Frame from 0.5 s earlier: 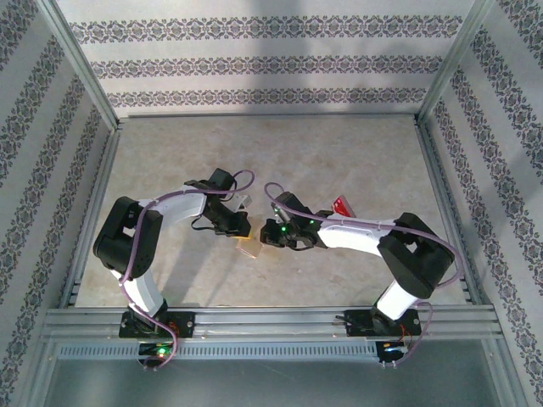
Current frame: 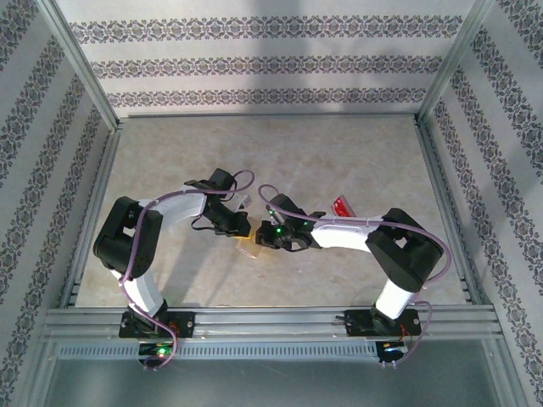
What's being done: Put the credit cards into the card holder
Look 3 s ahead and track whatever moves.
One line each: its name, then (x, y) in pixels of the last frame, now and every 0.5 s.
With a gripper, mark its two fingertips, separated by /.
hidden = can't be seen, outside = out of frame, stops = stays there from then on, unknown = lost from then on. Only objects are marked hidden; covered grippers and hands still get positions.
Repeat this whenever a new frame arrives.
robot's left gripper: (248, 238)/(249, 238) (248, 238)/(249, 238) (247, 238)/(248, 238) (236, 236)/(250, 238) (179, 191)/(205, 194) (171, 204)/(197, 207) (166, 190)/(193, 193)
robot's right gripper: (257, 241)/(259, 241) (256, 240)/(257, 241) (255, 240)/(256, 241) (263, 221)/(273, 224) (333, 196)/(363, 198) (356, 195)/(386, 198) (356, 192)/(385, 194)

